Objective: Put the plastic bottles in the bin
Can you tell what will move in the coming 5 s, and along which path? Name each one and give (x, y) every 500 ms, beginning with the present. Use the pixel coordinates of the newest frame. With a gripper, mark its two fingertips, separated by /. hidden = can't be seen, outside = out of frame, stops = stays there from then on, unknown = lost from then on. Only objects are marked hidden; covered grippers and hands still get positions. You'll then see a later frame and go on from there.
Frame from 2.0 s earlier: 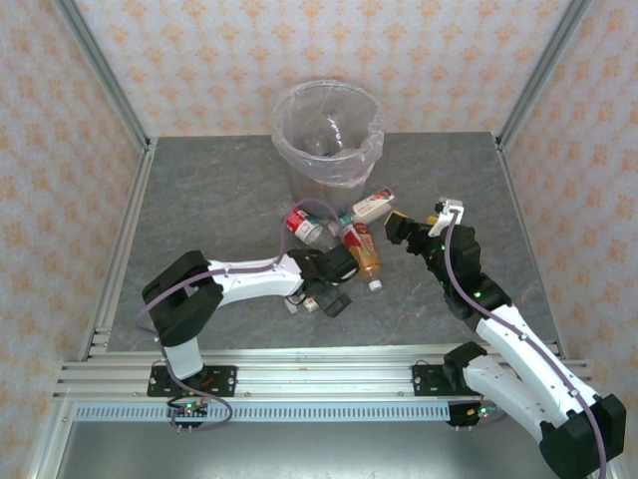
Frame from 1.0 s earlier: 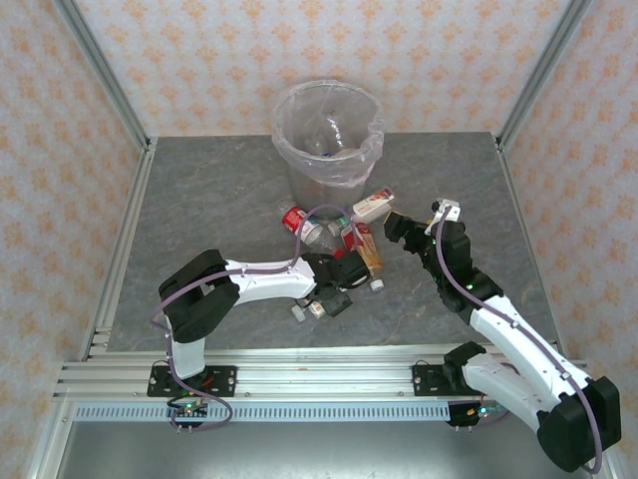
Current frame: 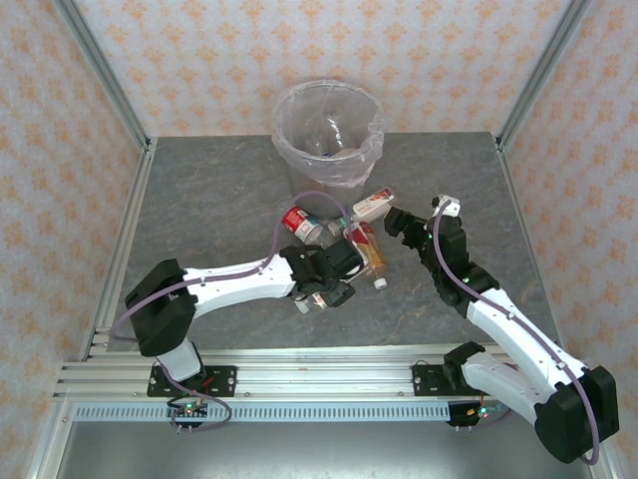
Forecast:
clear bottle with white cap: (336, 281) (327, 254) (328, 229) (331, 177) (334, 118) (329, 98) (323, 100) (314, 97) (318, 112) (323, 134) (325, 134)
robot's left gripper: (329, 271)/(343, 290) (322, 246)/(341, 262) (326, 226)/(346, 240) (325, 178)/(351, 188) (319, 115)/(347, 116) (310, 88)/(337, 90) (299, 87)/(324, 94) (293, 87)/(317, 94) (294, 92)/(318, 98) (288, 90)/(321, 97) (288, 94)/(328, 99)

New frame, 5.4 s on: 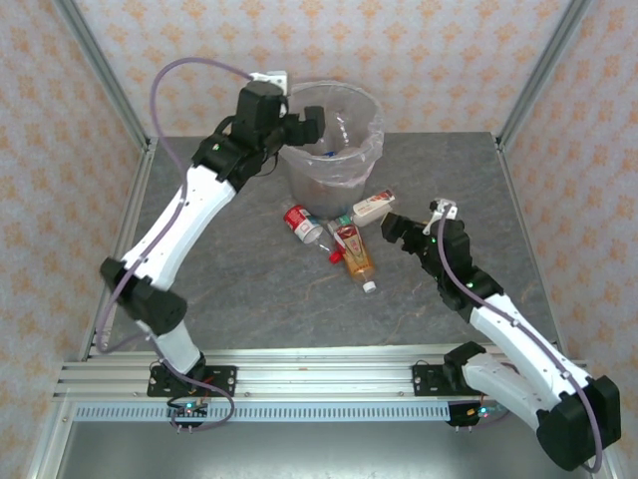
bottle with gold and red label: (354, 253) (354, 253) (354, 253) (356, 253) (358, 253) (359, 253) (364, 252) (369, 243) (364, 210) (363, 159) (357, 104)
robot's left gripper: (273, 114)/(314, 113) (254, 168)/(292, 160) (238, 194)/(276, 183) (229, 196)/(267, 183) (221, 198)/(259, 185) (215, 198)/(253, 185) (220, 201)/(258, 188) (222, 202)/(260, 189) (224, 202)/(261, 189) (220, 203)/(257, 189) (227, 211)/(263, 199)
robot's right gripper: (391, 215)/(423, 223) (375, 248)/(403, 257) (350, 260)/(381, 262) (348, 263)/(377, 260) (348, 263)/(377, 255) (350, 265)/(377, 255) (356, 260)/(375, 253) (361, 254)/(380, 248) (354, 220)/(374, 215) (347, 161)/(369, 159) (342, 110)/(364, 107)

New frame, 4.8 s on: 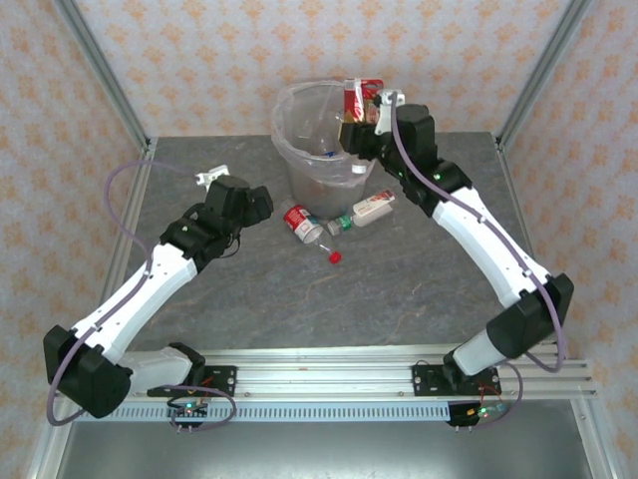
bottle with gold and red label: (362, 120) (351, 80) (348, 100) (345, 132) (344, 156) stops
clear bottle with red cap and label: (308, 230) (308, 230) (308, 230) (308, 230) (308, 230) (308, 230) (308, 230) (308, 230) (302, 234) (294, 240) (289, 243)
robot's left gripper: (223, 208)/(260, 195) (230, 211)/(266, 201) (223, 211)/(260, 202) (224, 213)/(261, 204) (227, 218)/(264, 210) (238, 227)/(271, 214) (264, 236)/(297, 223) (281, 241)/(311, 224) (287, 242)/(316, 225) (271, 243)/(302, 230) (273, 245)/(302, 233)
robot's right gripper: (346, 126)/(367, 125) (338, 89)/(361, 83) (340, 113)/(361, 105) (341, 119)/(369, 107) (344, 120)/(377, 105) (354, 133)/(393, 117) (369, 176)/(409, 170) (391, 190)/(429, 195) (392, 191)/(429, 197) stops

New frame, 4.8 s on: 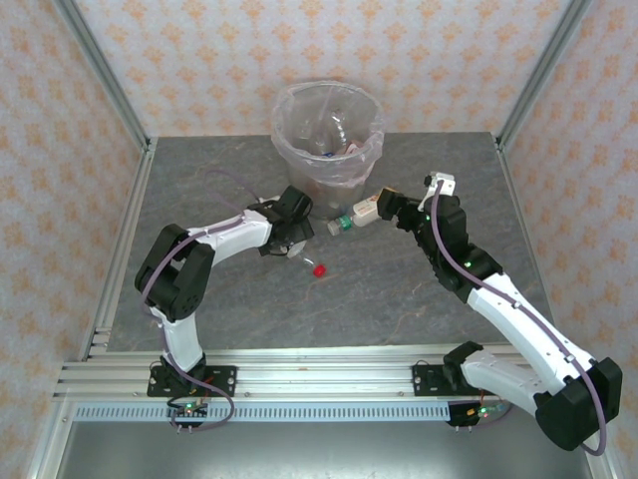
clear bottle with red cap and label: (289, 243) (289, 243) (290, 243) (279, 230) (267, 217) (258, 183) (259, 123) (283, 73) (311, 78) (322, 100) (326, 120)
robot's left gripper: (271, 243)/(301, 231) (275, 247)/(301, 237) (278, 245)/(298, 240) (269, 234)/(289, 229) (257, 217)/(278, 210) (242, 184)/(264, 177) (243, 116)/(268, 111) (267, 61)/(294, 64) (305, 65)/(328, 78) (315, 76)/(337, 95) (307, 70)/(338, 95)
robot's right gripper: (388, 190)/(424, 198) (387, 191)/(423, 198) (387, 191)/(423, 198) (387, 191)/(423, 198) (389, 194)/(423, 204) (392, 200)/(424, 213) (395, 198)/(427, 212) (401, 197)/(433, 211) (405, 199)/(436, 214) (406, 203)/(439, 217) (407, 203)/(440, 218)

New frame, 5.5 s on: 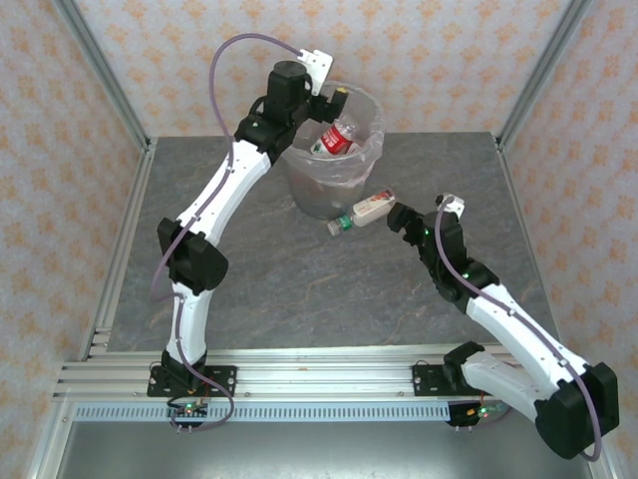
white-label bottle with green neck band: (366, 211) (366, 211) (366, 211) (366, 211) (366, 212) (365, 215) (361, 217) (357, 219) (355, 219) (356, 224) (362, 231)
robot's left gripper: (299, 72)/(337, 90) (260, 110)/(302, 117) (226, 166)/(266, 159) (203, 202)/(242, 189) (195, 207)/(233, 193) (198, 209)/(236, 195) (199, 210)/(237, 195) (197, 213)/(235, 199) (190, 219)/(228, 204) (196, 221)/(234, 208) (209, 224)/(246, 213)
robot's right gripper: (400, 206)/(432, 221) (398, 205)/(423, 226) (388, 208)/(409, 231) (385, 194)/(403, 220) (377, 190)/(392, 216) (374, 197)/(391, 223) (381, 213)/(398, 240) (376, 197)/(380, 230) (369, 196)/(372, 228) (360, 205)/(367, 233) (373, 227)/(379, 248)

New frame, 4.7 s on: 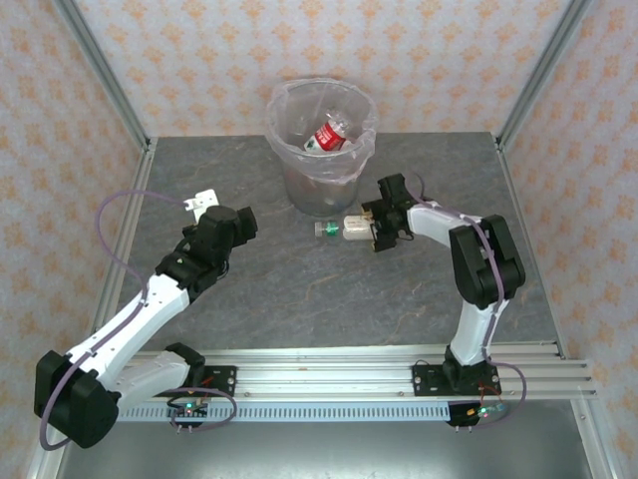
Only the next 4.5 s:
white-label bottle with green neck band: (357, 228) (366, 233) (369, 210) (369, 167) (364, 125) (342, 94) (321, 93) (313, 116) (317, 124) (319, 126)
robot's left gripper: (204, 224)/(242, 211) (210, 225)/(246, 213) (209, 227)/(245, 213) (211, 227)/(246, 212) (219, 223)/(253, 209) (218, 222)/(252, 208) (214, 221)/(249, 207) stops
robot's right gripper: (366, 215)/(374, 242) (375, 227)/(381, 247) (387, 206)/(395, 223) (381, 177)/(391, 188) (379, 105)/(388, 116) (350, 70)/(363, 80) (317, 74)/(332, 80) (309, 91)/(333, 98) (322, 92)/(355, 95) (335, 95)/(373, 90)

